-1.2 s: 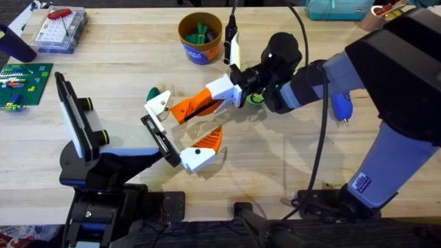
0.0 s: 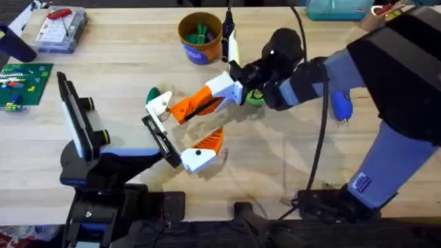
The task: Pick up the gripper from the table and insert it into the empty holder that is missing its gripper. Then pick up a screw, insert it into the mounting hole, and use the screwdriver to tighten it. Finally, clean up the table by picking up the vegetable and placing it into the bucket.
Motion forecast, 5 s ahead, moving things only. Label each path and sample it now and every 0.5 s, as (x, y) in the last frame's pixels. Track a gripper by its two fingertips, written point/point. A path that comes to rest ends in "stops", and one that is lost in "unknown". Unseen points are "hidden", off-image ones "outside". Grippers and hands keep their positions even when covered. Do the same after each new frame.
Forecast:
orange gripper finger: (188, 110) (187, 109) (186, 107) (185, 106) (182, 105) (183, 104) (184, 103) (183, 103) stops
robot's right gripper: (197, 108)/(197, 108) (195, 102)/(195, 102) (195, 104)/(195, 104) (195, 103)/(195, 103) (190, 102)/(190, 102) (191, 101)/(191, 101) (190, 99)/(190, 99) (188, 99)/(188, 99) (180, 105)/(180, 105) stops

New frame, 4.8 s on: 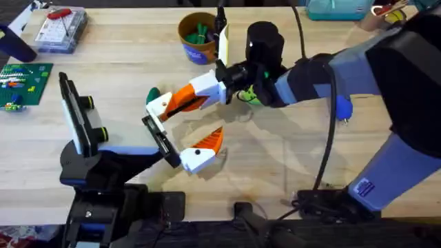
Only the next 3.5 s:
robot's left gripper: (202, 102)/(225, 130) (203, 102)/(226, 131) (203, 102)/(226, 131) (203, 102)/(226, 131) (203, 102)/(226, 131) (203, 102)/(226, 132) (203, 102)/(226, 132) (209, 107)/(229, 141)
robot's right gripper: (180, 105)/(180, 105) (171, 102)/(181, 118) (176, 93)/(185, 111) (197, 50)/(200, 68) (203, 23)/(214, 41) (246, 32)/(273, 33) (288, 64)/(324, 57) (285, 87)/(318, 81)

